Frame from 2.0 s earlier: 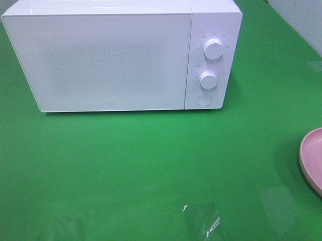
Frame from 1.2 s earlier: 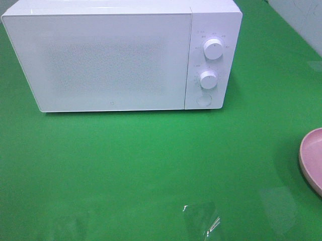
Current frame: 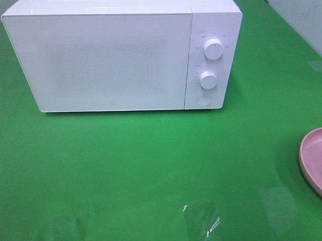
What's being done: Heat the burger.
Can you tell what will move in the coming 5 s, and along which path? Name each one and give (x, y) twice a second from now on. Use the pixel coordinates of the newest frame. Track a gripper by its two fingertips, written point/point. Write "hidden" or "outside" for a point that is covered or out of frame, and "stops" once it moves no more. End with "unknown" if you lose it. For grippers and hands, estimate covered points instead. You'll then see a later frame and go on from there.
black robot gripper: outside outside (299, 64)/(321, 67) (279, 68)/(303, 71) (245, 74)/(273, 76) (217, 76)/(246, 78) (213, 73)/(240, 76) (222, 69)/(234, 75) (219, 89)/(223, 94) (215, 105)/(216, 108) (213, 112)/(214, 115)

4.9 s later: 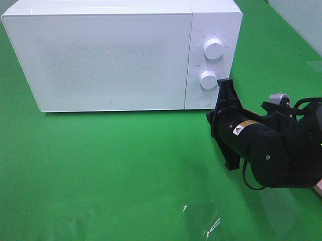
white microwave door: (107, 64) (107, 64) (107, 64) (107, 64) (106, 66) (99, 76) (84, 93) (65, 106) (54, 113) stops
black robot gripper: (212, 115)/(214, 118) (213, 102)/(215, 105) (207, 99)/(208, 102) (205, 99)/(206, 102) (203, 99)/(204, 102) (203, 99)/(204, 102) (202, 98)/(203, 101) (202, 96)/(203, 99) (200, 96)/(201, 99) (206, 108)/(208, 111) (213, 119)/(215, 122)

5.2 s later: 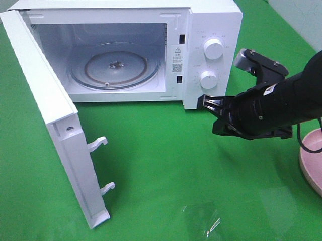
pink plate: (321, 164) (321, 164) (321, 164) (321, 164) (321, 164) (321, 164) (321, 164) (321, 163) (321, 160) (321, 153) (321, 149)
black robot gripper: (215, 124)/(217, 127) (258, 130)/(265, 130) (301, 136)/(312, 133) (301, 143)/(321, 138) (291, 166)/(317, 155) (290, 174)/(314, 163) (291, 179)/(311, 168) (300, 178)/(311, 169) (309, 178)/(314, 171) (315, 173)/(318, 167) (314, 169)/(318, 164)

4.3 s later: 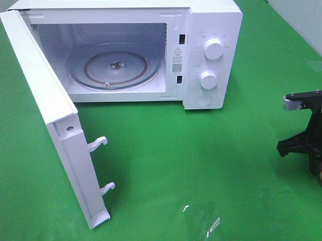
pink plate: (321, 155) (321, 150) (321, 146) hidden (321, 154) (321, 161) (321, 143) (310, 133) (285, 133) (257, 134) (220, 134)
burger: hidden hidden hidden hidden hidden hidden hidden (312, 113) (286, 111) (257, 109) (212, 104)
black robot gripper: (315, 175)/(318, 169) (314, 171)/(318, 165) (313, 167)/(317, 162) (316, 175)/(319, 170) (320, 186)/(321, 180) (321, 196)/(321, 190) (320, 179)/(321, 173) (312, 170)/(314, 164) (296, 170)/(298, 163) (277, 169)/(278, 162) (248, 165)/(250, 158)

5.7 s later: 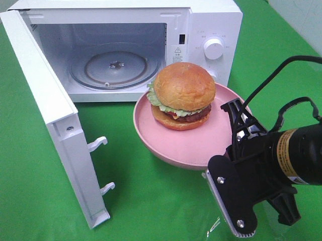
pink plate: (193, 123) (191, 136) (189, 136) (181, 120) (172, 112) (167, 109) (153, 99) (136, 101) (126, 92) (117, 83) (115, 73)
burger: (182, 96) (175, 112) (172, 113) (166, 95) (157, 87) (150, 88) (139, 79) (123, 83) (116, 74) (110, 63) (109, 53)
black robot gripper: (231, 155)/(234, 148) (235, 163)/(237, 157) (232, 166)/(235, 159) (223, 154)/(223, 148) (215, 145)/(213, 140) (210, 141)/(208, 136) (192, 126)/(194, 119) (171, 124)/(173, 117) (156, 110)/(158, 104) (142, 98)/(144, 93) (135, 88)/(137, 83)

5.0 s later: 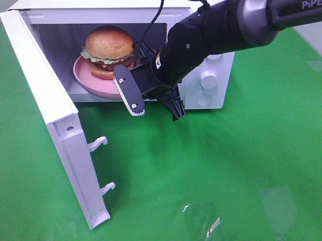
pink plate: (115, 73) (117, 70) (119, 69) (108, 68) (114, 69) stops
burger: (109, 53) (113, 50) (114, 50) (102, 49) (109, 51) stops
black robot gripper: (135, 88)/(137, 83) (130, 86)/(131, 81) (128, 86)/(130, 81) (120, 86)/(121, 81) (124, 86)/(126, 80) (126, 87)/(127, 76) (128, 92)/(129, 71) (135, 102)/(135, 64) (146, 115)/(147, 67) (164, 125)/(169, 76) (180, 112)/(195, 83)

